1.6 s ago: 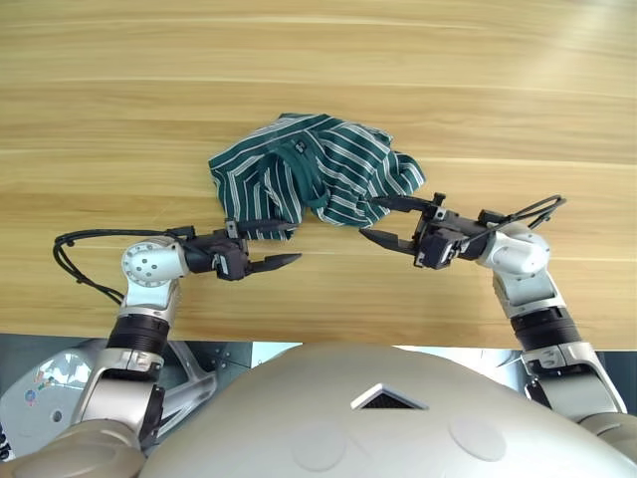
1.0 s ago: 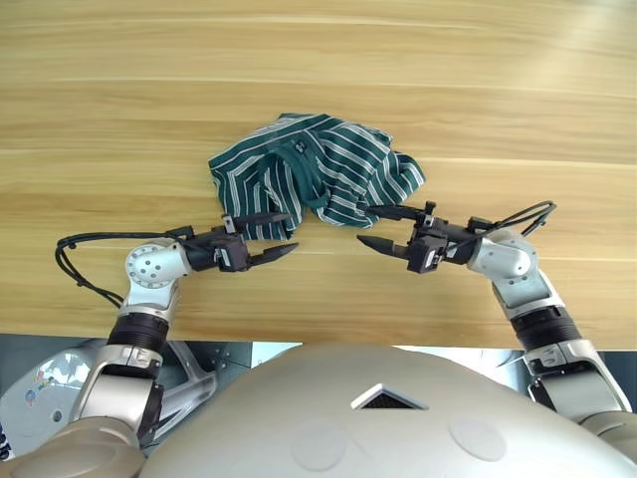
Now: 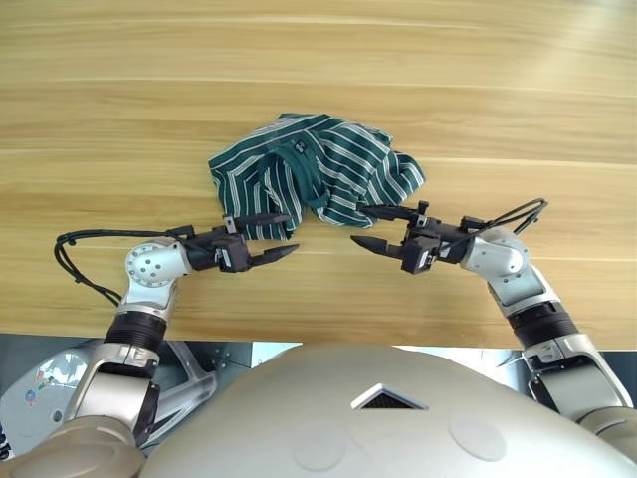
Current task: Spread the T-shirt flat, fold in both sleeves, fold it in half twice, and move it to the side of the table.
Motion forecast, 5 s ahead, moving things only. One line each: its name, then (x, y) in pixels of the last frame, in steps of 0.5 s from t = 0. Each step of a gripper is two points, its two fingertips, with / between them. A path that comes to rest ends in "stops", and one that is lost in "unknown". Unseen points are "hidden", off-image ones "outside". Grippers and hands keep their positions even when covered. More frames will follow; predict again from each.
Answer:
green striped T-shirt: (313, 173) (313, 173) (313, 173) (312, 172) (313, 169) (302, 163) (292, 159) (286, 159) (282, 158) (282, 154) (282, 150)
left gripper: (293, 217)/(300, 245) (277, 216)/(284, 243) (262, 215)/(269, 241) (274, 217)/(278, 237) (267, 199)/(267, 203) (222, 189)/(224, 193) (187, 174)/(192, 181) (173, 158)/(182, 171) (163, 144)/(179, 164) (170, 135)/(198, 171) (177, 127)/(217, 178)
right gripper: (357, 209)/(349, 236) (357, 207)/(351, 233) (356, 205)/(352, 230) (353, 197)/(347, 224) (353, 198)/(347, 224) (356, 193)/(350, 220) (361, 189)/(354, 217) (365, 188)/(356, 217) (365, 185)/(355, 214) (351, 172)/(341, 200) (337, 160)/(328, 186)

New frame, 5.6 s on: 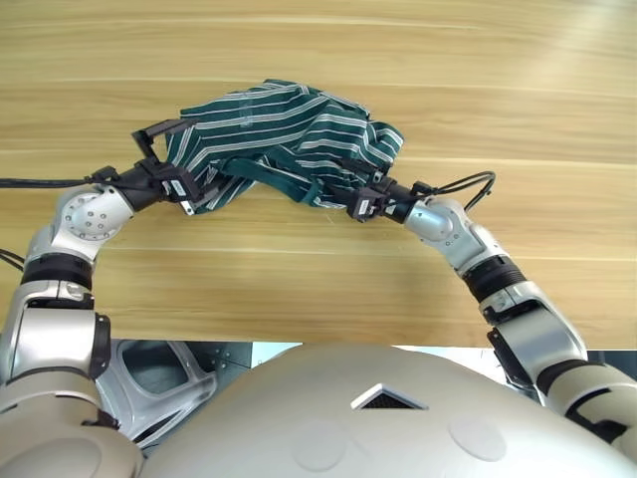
green striped T-shirt: (284, 145) (289, 142) (289, 150) (291, 155) (294, 158) (298, 161) (299, 160) (300, 157) (348, 85) (333, 60) (343, 108)
left gripper: (200, 121)/(225, 184) (197, 122)/(222, 192) (190, 126)/(224, 196) (200, 140)/(229, 205) (221, 162)/(235, 218) (242, 183)/(241, 231) (250, 195)/(248, 223) (256, 205)/(256, 210) outside outside outside
right gripper: (334, 159)/(325, 184) (380, 144)/(369, 174) (382, 144)/(370, 174) (384, 151)/(374, 180) (388, 164)/(380, 192) (391, 177)/(386, 204) (386, 189)/(384, 206) (379, 201)/(379, 206) outside outside outside

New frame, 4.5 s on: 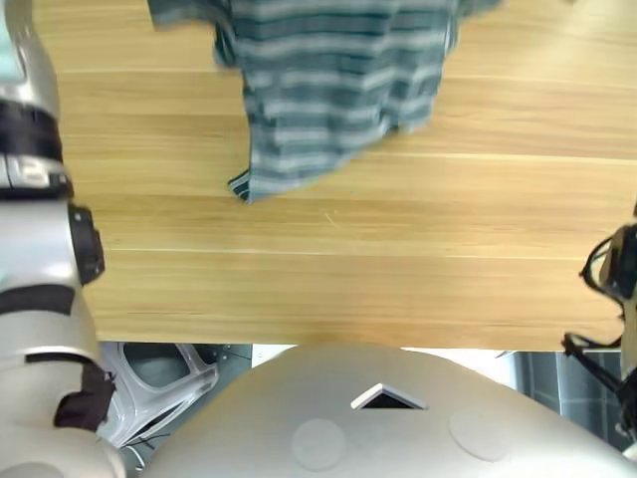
green striped T-shirt: (333, 60) (343, 108) (353, 156) (360, 194) (359, 196) (358, 196) (358, 196) (369, 191) (385, 184) stops
left gripper: outside outside outside (260, 256)/(259, 274) (244, 203)/(248, 230) (253, 198)/(257, 216) (271, 229)/(271, 233) (269, 229)/(269, 233) (268, 223)/(268, 227) (259, 195)/(259, 199) (253, 165)/(253, 169)
right gripper: outside outside outside (461, 245)/(462, 251) (496, 103)/(496, 108) (452, 48)/(452, 53) (397, 96)/(397, 100) (424, 110)/(423, 113) (463, 110)/(462, 113) (482, 99)/(481, 102) (455, 90)/(454, 93)

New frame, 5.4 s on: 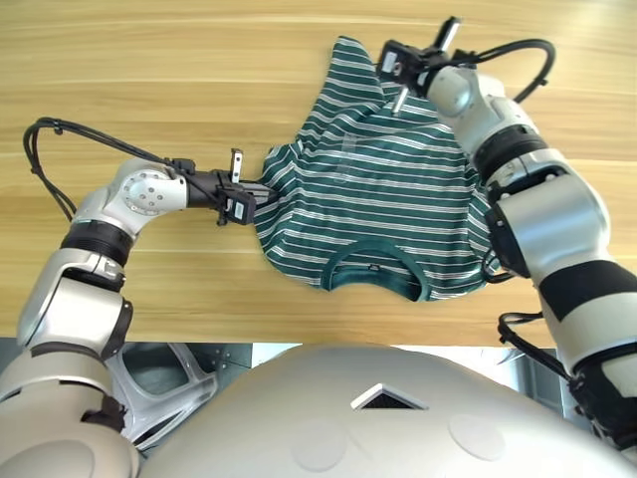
green striped T-shirt: (389, 181) (382, 197) (379, 197) (374, 193) (370, 194) (370, 194) (370, 194) (371, 194) (374, 194) stops
left gripper: (279, 193)/(279, 197) (282, 241)/(281, 245) (285, 245)/(284, 249) (267, 231)/(267, 235) (224, 181)/(232, 213) (210, 216)/(213, 255) (233, 229)/(233, 248) (238, 237)/(238, 241) (252, 231)/(252, 235) (273, 218)/(273, 222) (294, 219)/(294, 223)
right gripper: (382, 75)/(381, 79) (328, 114)/(328, 117) (317, 129)/(317, 133) (356, 104)/(355, 108) (389, 86)/(388, 89) (431, 64)/(429, 67) (432, 61)/(430, 64) (431, 61)/(429, 64) (427, 64)/(425, 67) (420, 69)/(418, 72) (417, 70)/(415, 73)

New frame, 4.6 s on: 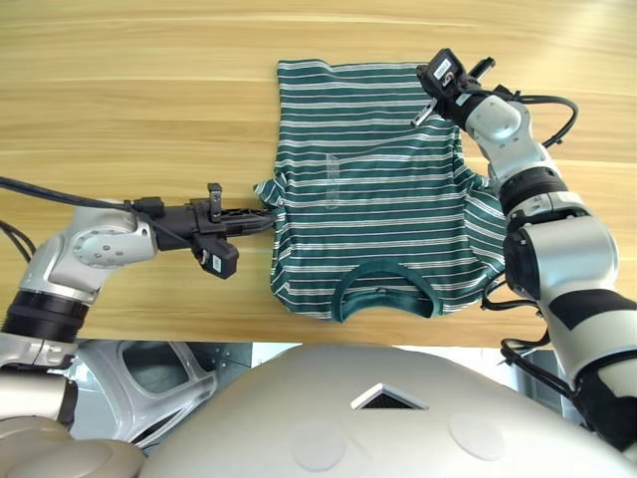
left gripper: (277, 215)/(277, 219) (298, 220)/(298, 224) (320, 226)/(319, 230) (341, 231)/(340, 235) (346, 211)/(343, 234) (337, 161)/(340, 213) (300, 133)/(314, 200) (285, 144)/(305, 208) (286, 148)/(304, 211) (287, 150)/(305, 212) (291, 153)/(308, 213)
right gripper: (419, 70)/(417, 73) (416, 70)/(414, 73) (414, 71)/(412, 74) (411, 72)/(409, 75) (435, 44)/(433, 48) (533, 60)/(524, 71) (578, 175)/(566, 198) (506, 210)/(505, 234) (507, 199)/(507, 221) (509, 203)/(508, 217) (500, 194)/(500, 203)

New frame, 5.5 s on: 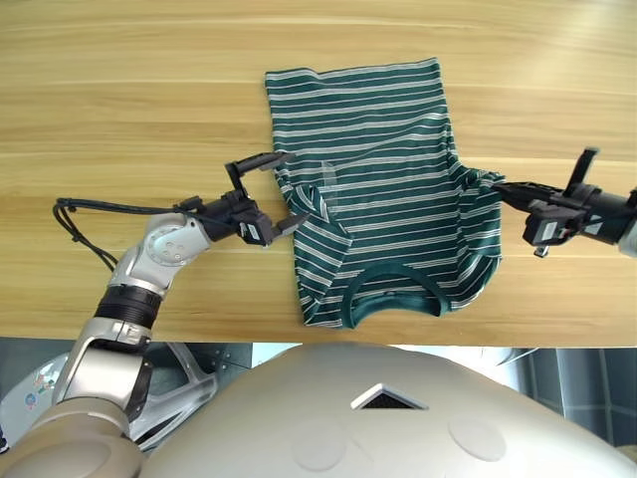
left gripper: (296, 155)/(311, 214) (300, 155)/(314, 214) (305, 155)/(318, 214) (307, 154)/(320, 214) (307, 154)/(320, 214) (307, 154)/(320, 214) (305, 154)/(319, 213) (291, 165)/(303, 230) (284, 229)/(279, 289) (297, 273)/(283, 321) (317, 284)/(305, 320)
right gripper: (492, 185)/(492, 189) (453, 195)/(453, 199) (414, 204)/(414, 208) (402, 205)/(408, 220) (411, 179)/(421, 222) (436, 168)/(441, 229) (431, 206)/(435, 265) (469, 176)/(460, 243) (482, 195)/(476, 261) (457, 244)/(463, 296) (441, 265)/(450, 304)

